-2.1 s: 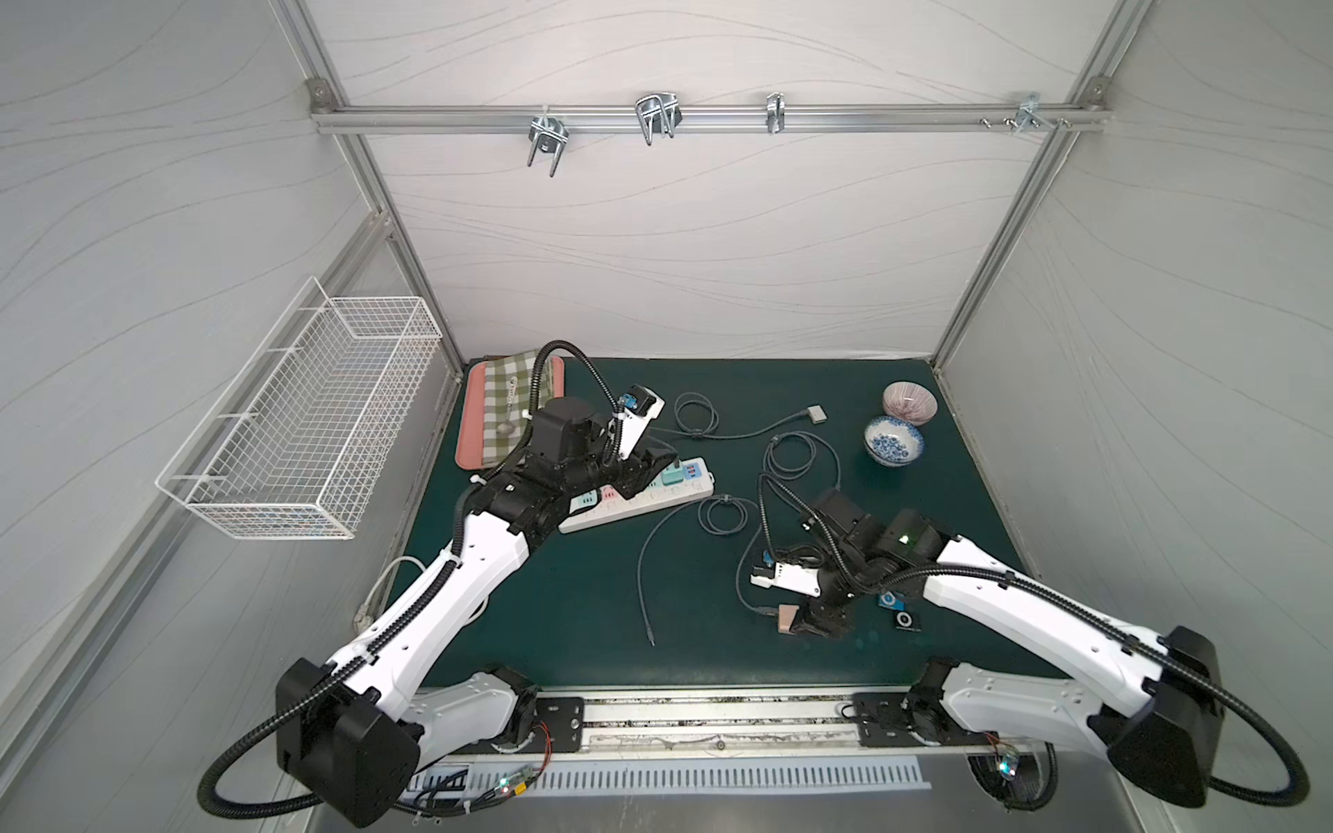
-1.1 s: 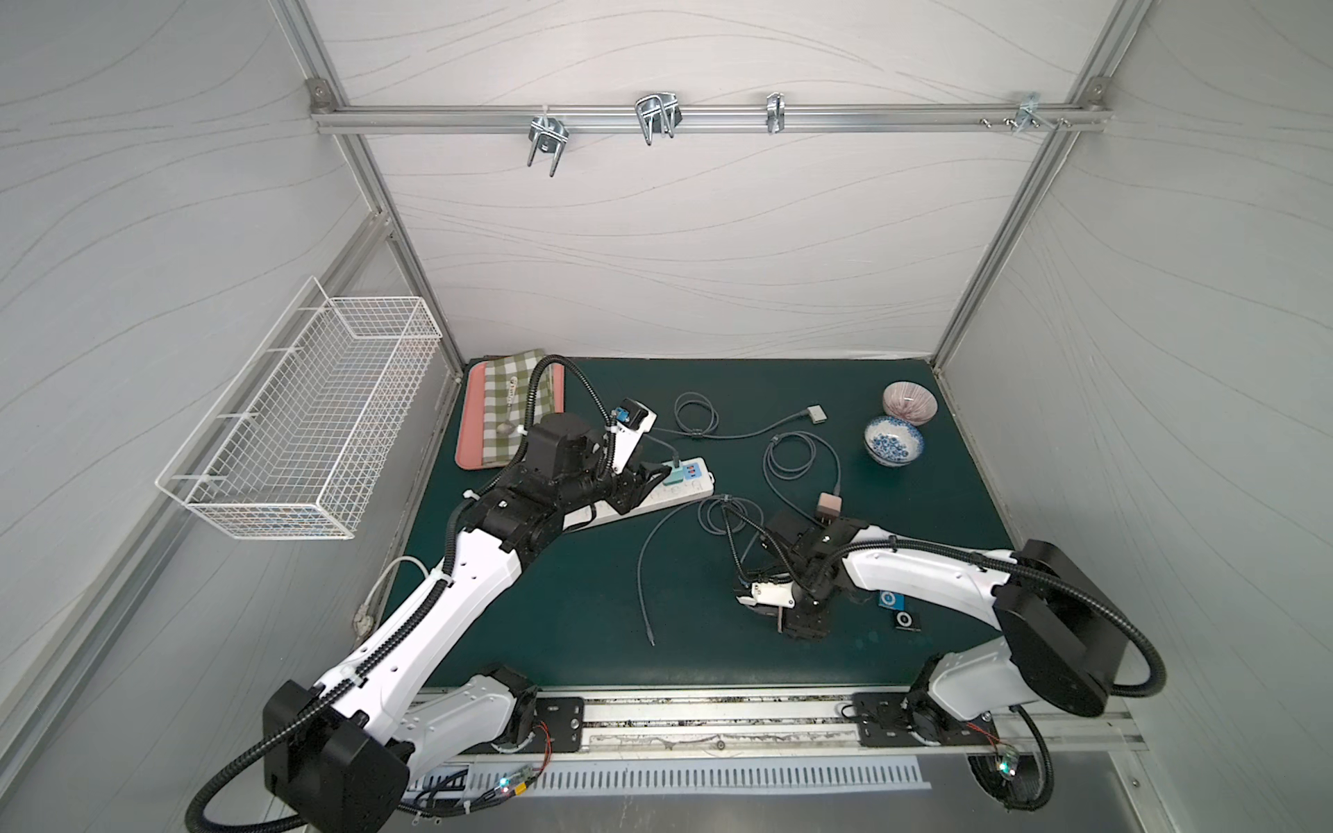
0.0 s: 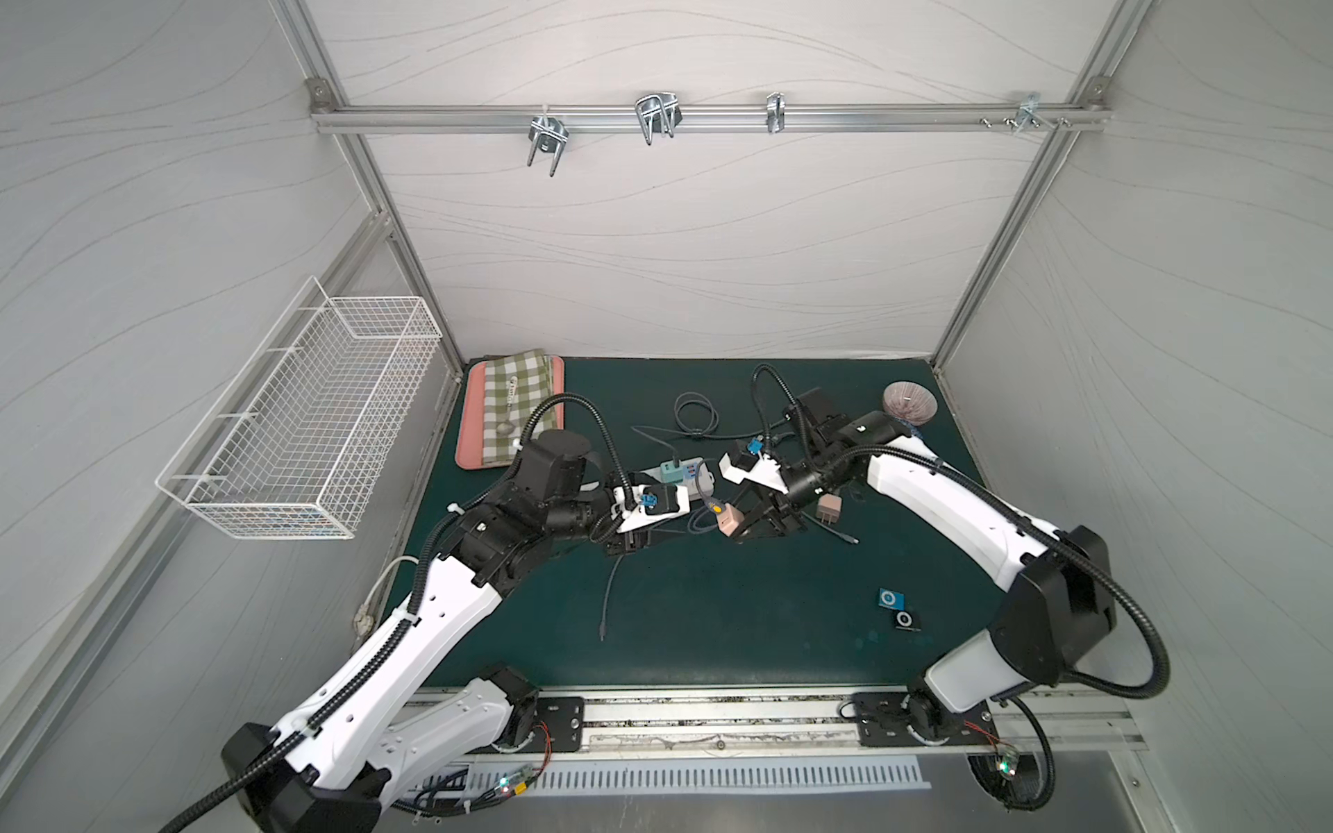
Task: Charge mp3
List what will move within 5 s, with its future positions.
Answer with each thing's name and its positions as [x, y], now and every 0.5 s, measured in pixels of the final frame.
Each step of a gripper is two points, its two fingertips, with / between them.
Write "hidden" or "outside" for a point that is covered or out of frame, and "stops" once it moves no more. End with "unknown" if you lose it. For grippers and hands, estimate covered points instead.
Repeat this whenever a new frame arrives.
left gripper: [660, 533]/[648, 548] [680, 529]/[669, 549] [700, 525]/[691, 551] [718, 523]/[710, 552] [732, 525]/[724, 552] [735, 527]/[727, 550] [737, 527]/[729, 548] [739, 527]/[733, 546] [738, 521]/[735, 539] [734, 516]/[730, 535] [729, 514]/[725, 535]

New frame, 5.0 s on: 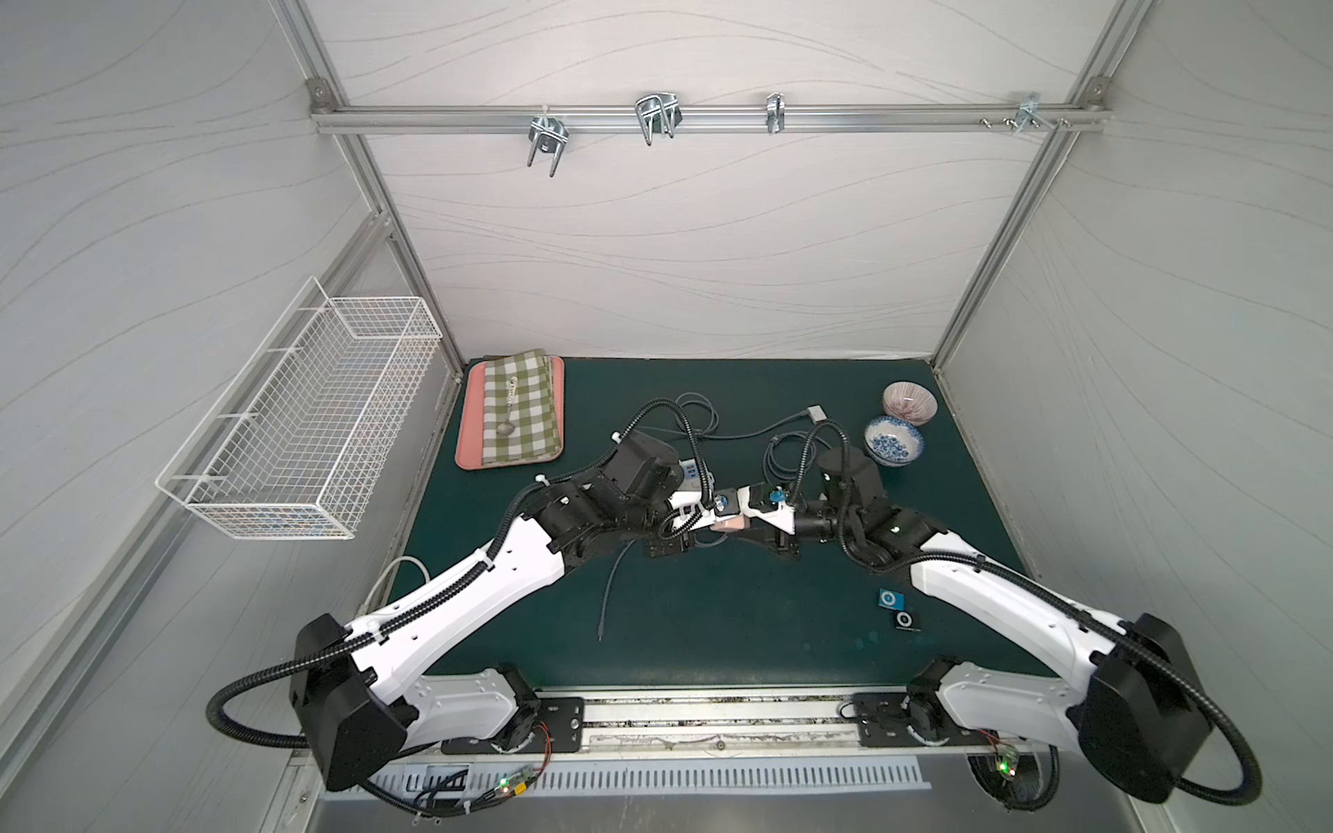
pink charger plug: [729, 523] [726, 523] [723, 524] [681, 513] [621, 496] hidden hidden hidden hidden [627, 464] [626, 468]
grey charging cable: [656, 548] [650, 546] [639, 546] [621, 544] [608, 534] [612, 516] [614, 515] [614, 519] [620, 524] [628, 531] [631, 534]
left gripper: [729, 514]/[725, 535] [726, 516]/[722, 535] [723, 518]/[718, 536] [683, 509]/[676, 526] [627, 487]/[615, 499] [627, 471]/[610, 477] stops
right gripper: [729, 537]/[735, 516] [724, 537]/[729, 516] [717, 539]/[724, 518] [726, 534]/[736, 519] [745, 520]/[759, 515] [744, 512]/[756, 506] [710, 509]/[722, 502] [658, 504]/[669, 495] [661, 514]/[670, 506] [672, 532]/[680, 525] [676, 540]/[682, 534]

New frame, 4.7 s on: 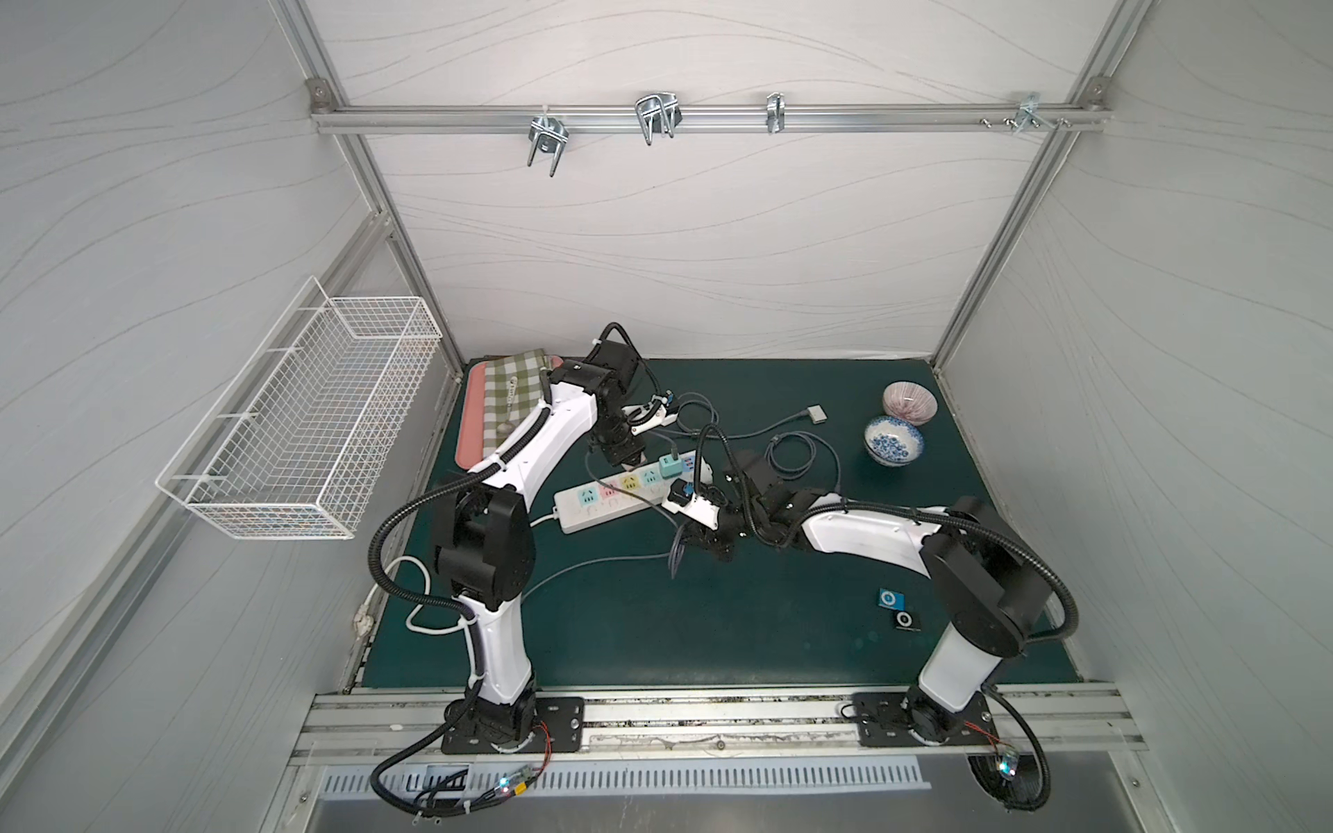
grey charging cable: [631, 533] [632, 534] [633, 535] [633, 535] [633, 533] [637, 533] [653, 532] [671, 526] stops
left gripper: [635, 460]/[619, 466] [635, 467]/[617, 472] [634, 474]/[616, 478] [633, 479]/[615, 483] [635, 481]/[616, 483] [639, 481]/[619, 486] [651, 479]/[623, 488] [644, 475]/[614, 486] [656, 519]/[629, 538] [686, 554]/[662, 570] [698, 541]/[679, 555]
right gripper: [677, 539]/[683, 533] [675, 540]/[682, 534] [674, 541]/[680, 535] [672, 541]/[679, 534] [671, 536]/[677, 530] [676, 529]/[682, 523] [695, 515]/[702, 509] [705, 488]/[717, 487] [727, 468]/[740, 472] [753, 477]/[767, 484] [747, 502]/[761, 511]

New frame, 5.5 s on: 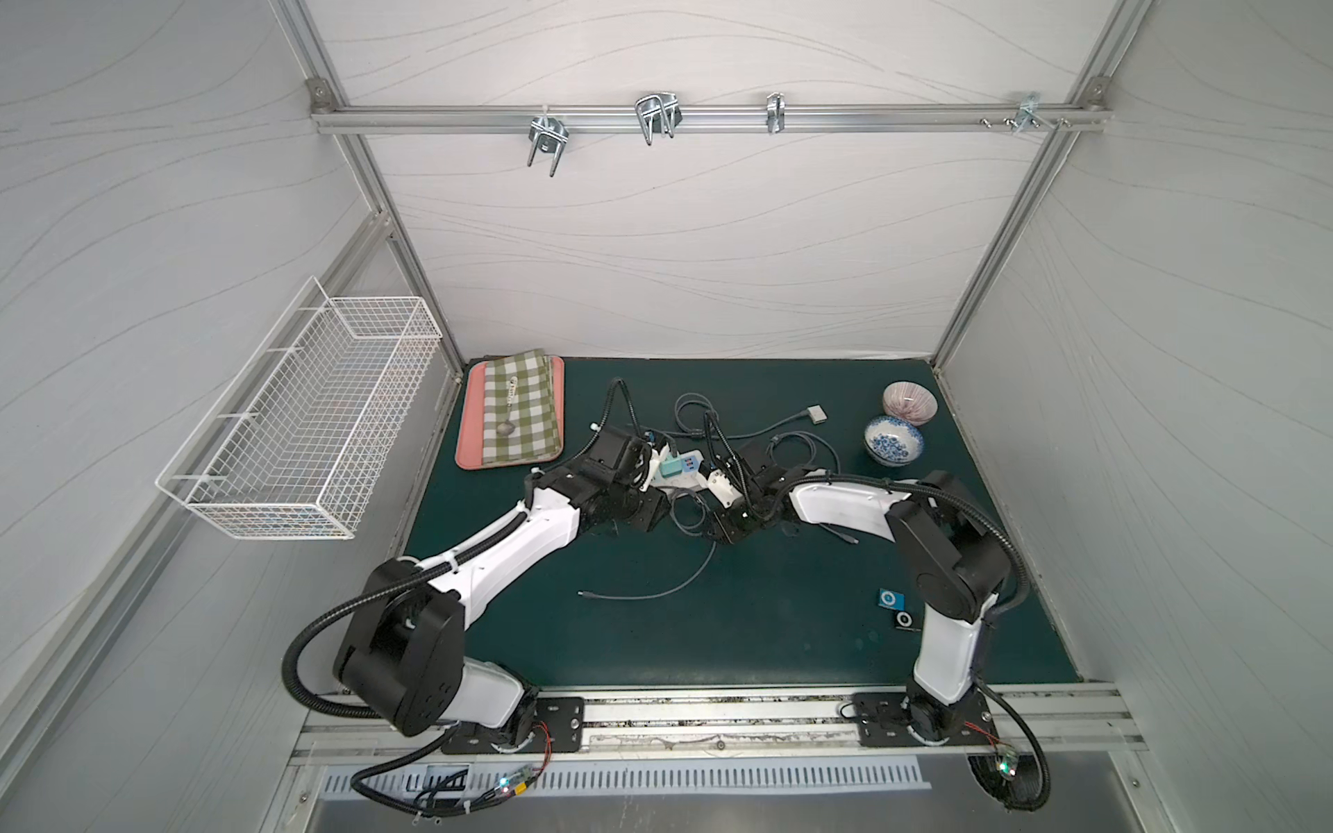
grey charging cable: [675, 533] [679, 533] [693, 523] [692, 523] [691, 523] [691, 521] [700, 509] [697, 478] [696, 460] stops
left gripper: [669, 512]/[650, 529] [671, 512]/[648, 531] [698, 545]/[677, 562] [715, 552]/[697, 567] [735, 553]/[716, 569] [733, 543]/[717, 557] [745, 506]/[733, 517] [736, 450]/[730, 460] [732, 420]/[727, 431] stops
right gripper: [704, 529]/[719, 541] [700, 511]/[715, 526] [715, 476]/[725, 485] [716, 470]/[725, 479] [717, 468]/[726, 477] [727, 466]/[741, 481] [775, 480]/[788, 496] [772, 533]/[791, 553] [735, 533]/[761, 557] [722, 517]/[749, 546] [721, 508]/[746, 535]

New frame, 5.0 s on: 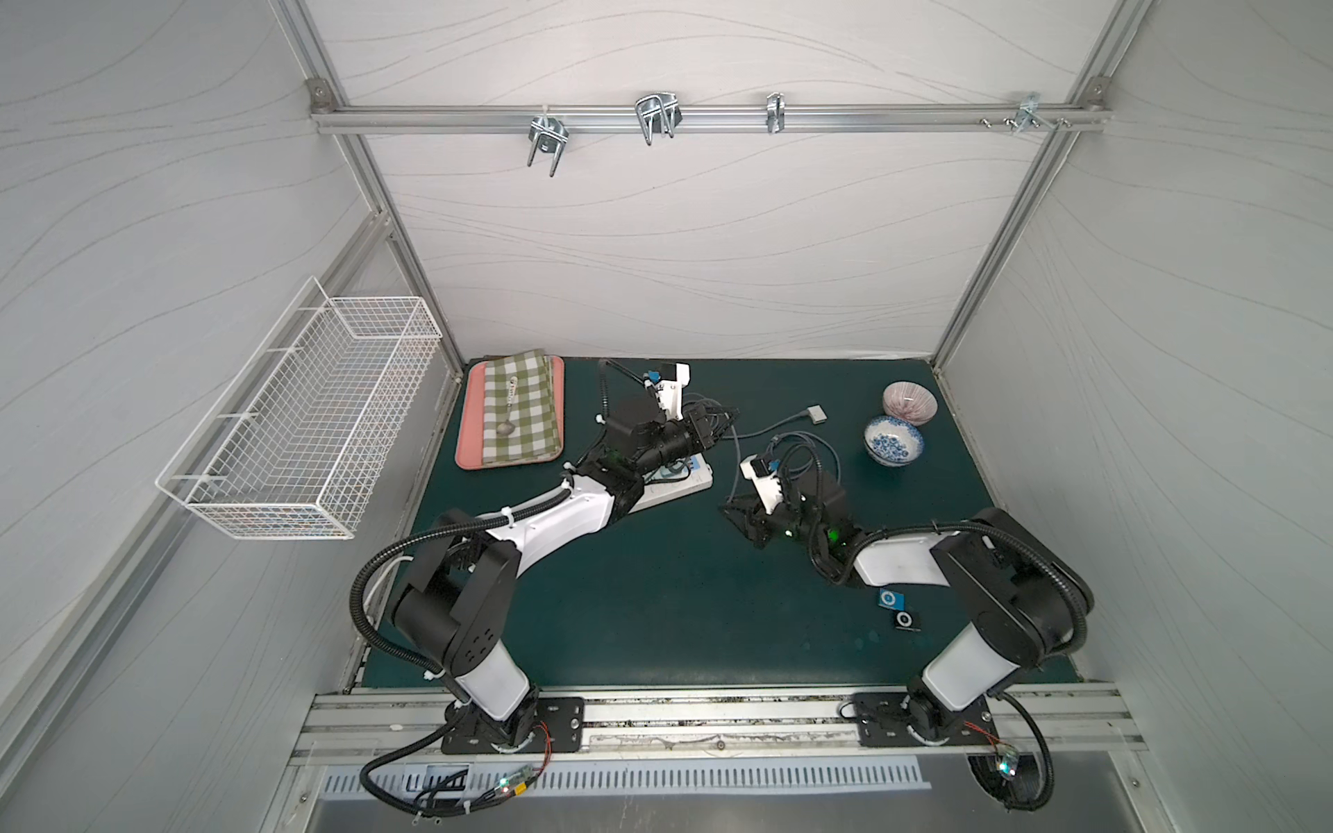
grey charging cable: [698, 458] [701, 460] [706, 468] [709, 478] [707, 491] [703, 506] [702, 513] stops
left gripper: [733, 414]/[729, 425] [738, 428]/[732, 437] [745, 451]/[737, 460] [751, 476]/[742, 486] [762, 482]/[752, 492] [750, 490]/[741, 499] [737, 494]/[731, 502] [737, 498]/[732, 507] [739, 499]/[740, 515] [762, 480]/[759, 508] [771, 484]/[767, 508]
right gripper: [721, 508]/[746, 535] [738, 501]/[755, 518] [766, 498]/[776, 508] [789, 502]/[798, 511] [791, 498]/[800, 508] [795, 496]/[800, 520] [803, 496]/[807, 517] [795, 498]/[797, 508] [791, 500]/[793, 508] [774, 500]/[776, 508] [771, 498]/[773, 506]

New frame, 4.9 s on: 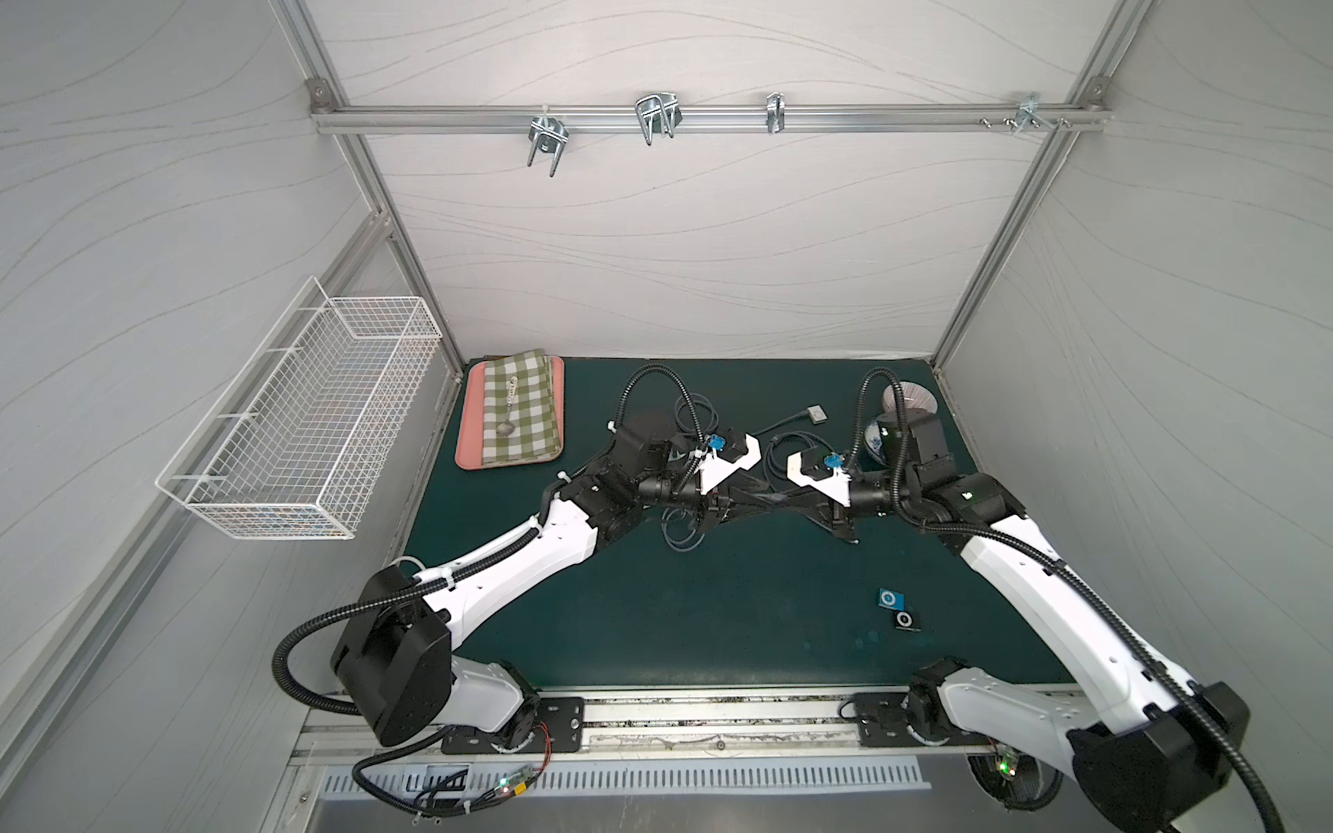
left gripper: [771, 483]/[766, 508] [777, 487]/[773, 506] [779, 494]/[776, 504] [778, 498]/[776, 505] [777, 500]/[775, 506] [779, 500]/[777, 506] [771, 495]/[769, 501] [750, 482]/[748, 488] [735, 491]/[733, 498] [721, 494]/[719, 500] [712, 491]/[710, 498]
right gripper: [771, 498]/[773, 506] [771, 498]/[773, 506] [771, 498]/[773, 506] [773, 498]/[775, 511] [775, 497]/[777, 514] [775, 494]/[777, 514] [780, 482]/[785, 509] [831, 486]/[847, 503] [873, 539]/[902, 560] [877, 577]/[912, 612] [881, 587]/[910, 610]

